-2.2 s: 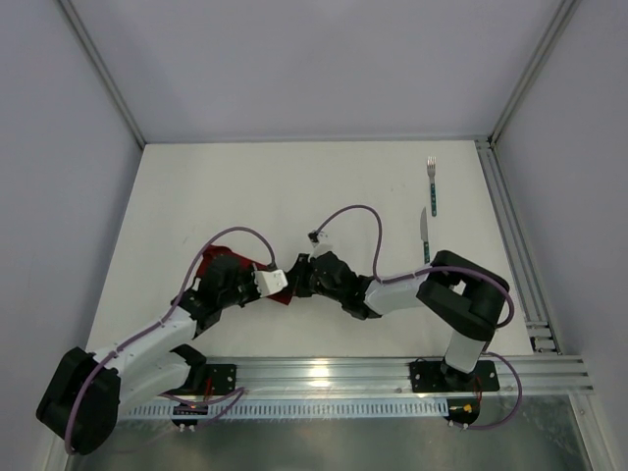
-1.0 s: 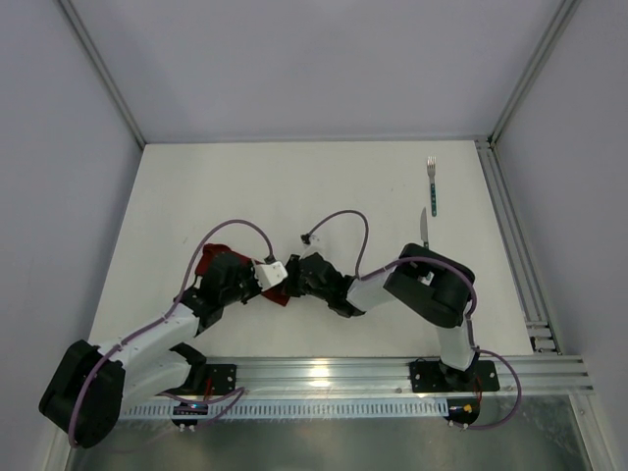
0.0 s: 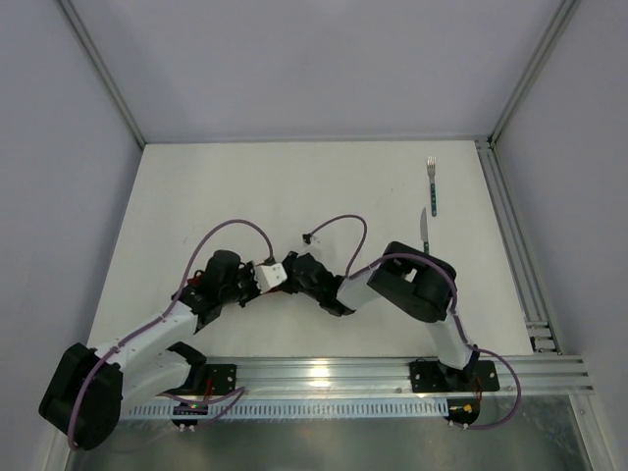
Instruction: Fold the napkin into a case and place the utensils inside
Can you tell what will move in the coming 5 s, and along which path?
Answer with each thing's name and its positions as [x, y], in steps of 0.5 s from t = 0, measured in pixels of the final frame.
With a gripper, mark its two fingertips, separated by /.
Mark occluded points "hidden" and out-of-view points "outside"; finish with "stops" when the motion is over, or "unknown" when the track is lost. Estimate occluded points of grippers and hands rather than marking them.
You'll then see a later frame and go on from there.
dark red cloth napkin: [237, 284] [240, 287] [242, 288] [242, 288] [242, 288] [242, 287] [244, 285] [244, 285] [244, 285] [245, 286] [249, 290]
robot's left gripper: [263, 283]/[263, 283] [262, 270]/[269, 286] [258, 266]/[269, 284] [260, 273]/[264, 279] [260, 270]/[260, 270] [261, 273]/[261, 274] [261, 277]/[261, 277] [260, 274]/[260, 275] [259, 275]/[259, 276] [258, 276]/[258, 278] [253, 259]/[261, 276]

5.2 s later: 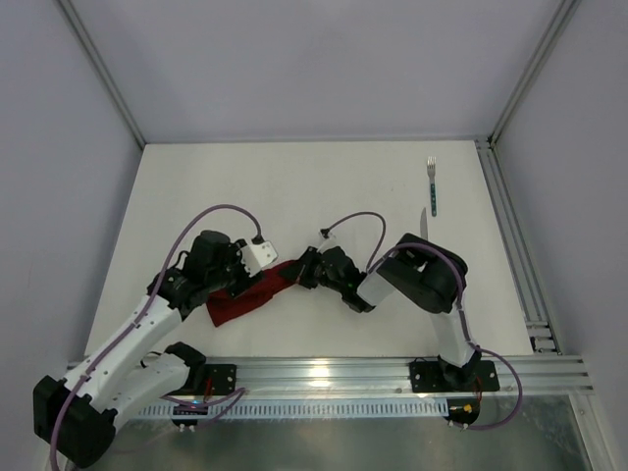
dark red cloth napkin: [250, 291] [265, 297] [275, 296] [278, 290] [279, 285] [278, 285] [281, 286] stops
robot's left gripper: [241, 264]/[250, 280] [223, 287]/[230, 298] [232, 307]/[236, 323] [246, 285]/[253, 318] [252, 293]/[254, 307] [251, 295]/[251, 297] [251, 295]/[252, 299] [250, 293]/[252, 306] [248, 277]/[255, 293] [242, 291]/[248, 311] [257, 281]/[260, 312]
robot's right gripper: [280, 272]/[280, 272] [295, 278]/[295, 278] [302, 276]/[302, 276] [310, 271]/[310, 272] [306, 271]/[311, 273] [306, 275]/[318, 273] [292, 262]/[294, 260] [295, 290]/[295, 290] stops

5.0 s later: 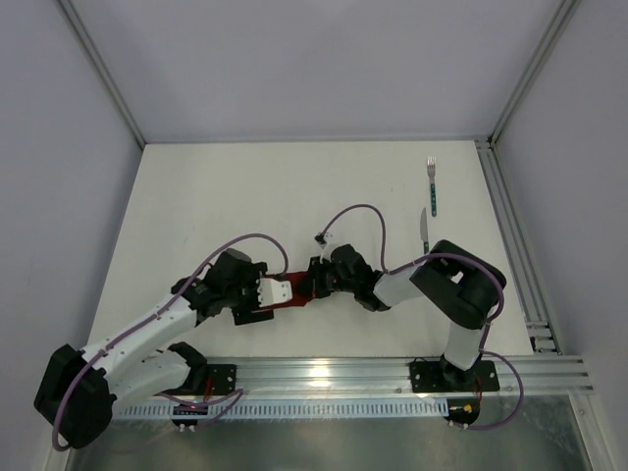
dark red cloth napkin: [284, 288] [284, 288] [284, 290] [282, 296] [277, 302] [273, 302] [273, 302] [272, 303] [272, 302] [273, 297] [277, 285]
robot's left gripper: [254, 283]/[258, 312] [283, 280]/[284, 302] [282, 295]/[282, 295] [279, 302]/[279, 302] [272, 301]/[272, 301] [269, 304]/[269, 304] [271, 305]/[271, 305] [270, 306]/[270, 306] [269, 287]/[270, 305] [242, 261]/[250, 284] [236, 266]/[244, 292]
robot's right gripper: [295, 288]/[295, 288] [294, 288]/[294, 288] [294, 280]/[295, 279] [341, 243]/[357, 238] [327, 309]/[339, 282] [313, 332]/[317, 302] [295, 323]/[302, 294] [293, 308]/[295, 303] [294, 316]/[295, 312] [295, 302]/[296, 300] [296, 294]/[298, 293]

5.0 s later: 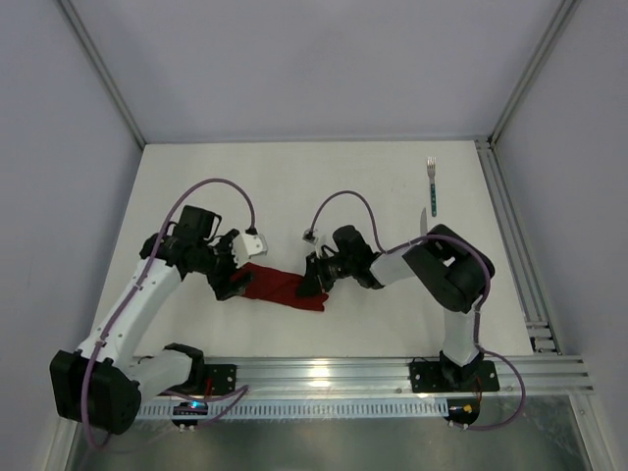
robot's left gripper: [235, 266]/[244, 292] [237, 256]/[247, 268] [235, 262]/[243, 271] [235, 267]/[241, 274] [234, 273]/[234, 273] [229, 276]/[229, 276] [218, 255]/[231, 270] [224, 273]/[227, 276] [222, 276]/[225, 279] [193, 224]/[221, 239] [182, 228]/[213, 237]
robot's right gripper: [296, 294]/[298, 293] [290, 288]/[301, 280] [311, 270]/[335, 257] [316, 289]/[335, 277] [320, 276]/[320, 276] [317, 271]/[320, 270] [319, 255]/[332, 251] [304, 273]/[305, 272] [305, 271]/[306, 270] [348, 176]/[384, 171] [426, 176]/[443, 178]

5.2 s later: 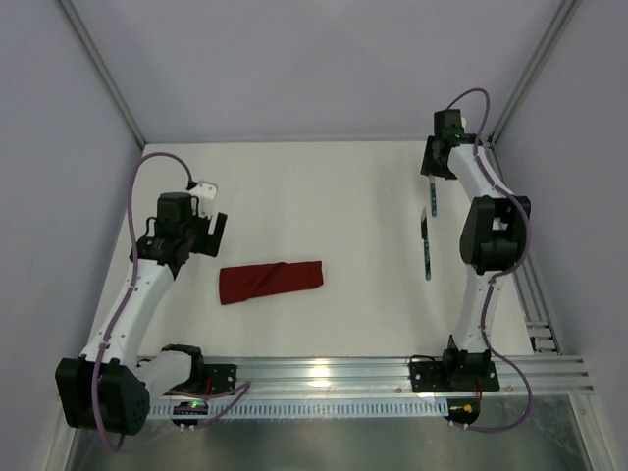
green-handled fork: [433, 185] [432, 186] [430, 188] [430, 189] [432, 190] [443, 187] [366, 198] [270, 228] [261, 233] [265, 245] [271, 267]
robot's left gripper: [183, 231]/[214, 240] [188, 236]/[218, 245] [193, 240]/[221, 250] [196, 243]/[224, 253] [198, 243]/[225, 254] [207, 250]/[229, 262] [226, 252]/[247, 274] [242, 257]/[257, 275] [249, 259]/[250, 260] [250, 265]/[250, 265] [252, 289]/[252, 289]
robot's right gripper: [427, 176]/[443, 179] [432, 190]/[443, 191] [436, 193]/[437, 193] [435, 177]/[444, 179] [429, 189]/[436, 190] [444, 186]/[445, 186] [348, 215]/[349, 215] [267, 237]/[268, 237] [259, 237]/[259, 238] [268, 260]/[280, 254] [282, 281]/[279, 265]

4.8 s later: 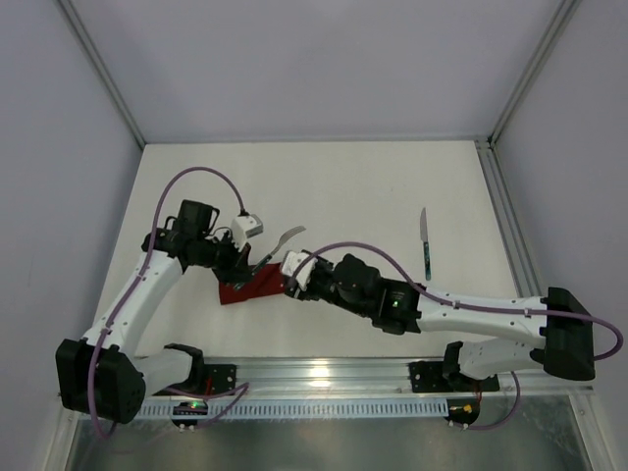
green-handled fork: [269, 257] [272, 275] [279, 272] [291, 265] [305, 266] [306, 269] [290, 269] [277, 270] [267, 272] stops
robot's left gripper: [253, 278]/[253, 278] [253, 295]/[253, 295] [252, 295]/[252, 295] [231, 259]/[250, 278] [217, 278]/[225, 282] [222, 286]/[225, 287] [224, 285]/[224, 285] [224, 283]/[224, 283] stops
robot's right gripper: [282, 273]/[289, 257] [277, 283]/[271, 269] [271, 277]/[270, 274] [290, 263]/[289, 259] [307, 268]/[306, 265] [308, 274]/[307, 270] [291, 273]/[290, 270] [275, 276]/[275, 273] [265, 277]/[264, 270] [280, 269]/[279, 248] [395, 210]/[414, 206]

